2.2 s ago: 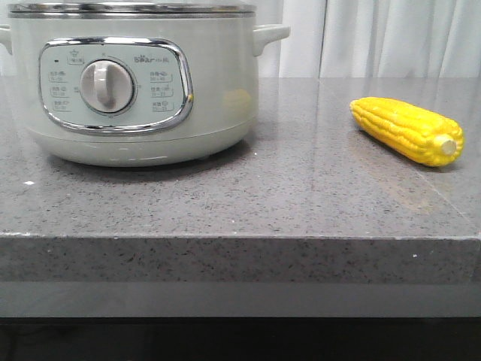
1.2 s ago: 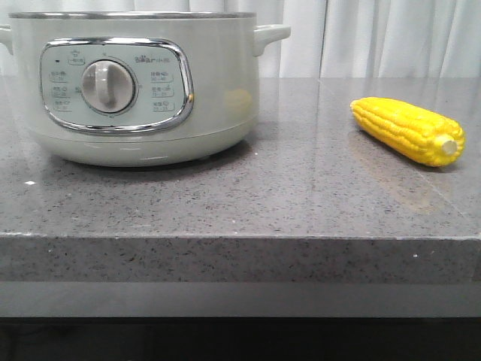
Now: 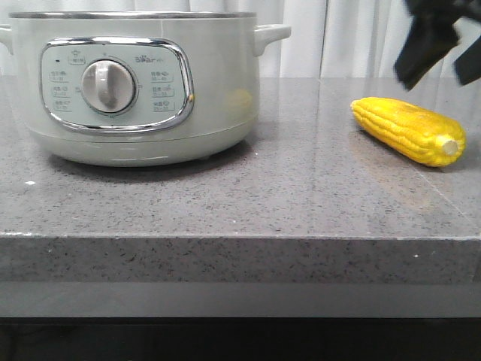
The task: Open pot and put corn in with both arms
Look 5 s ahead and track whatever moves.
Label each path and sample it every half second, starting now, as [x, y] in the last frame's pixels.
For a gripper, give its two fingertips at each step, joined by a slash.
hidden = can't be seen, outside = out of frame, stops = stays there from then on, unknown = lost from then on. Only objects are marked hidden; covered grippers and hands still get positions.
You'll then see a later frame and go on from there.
yellow corn cob: [407, 131] [407, 130] [396, 34] [252, 4] [168, 10] hidden hidden hidden hidden hidden hidden
robot's right gripper: [424, 68]/[474, 72] [387, 117]/[425, 120] [388, 46]/[420, 50] outside [158, 3]/[190, 10] [151, 8]/[194, 17] [160, 4]/[186, 9] outside outside outside outside

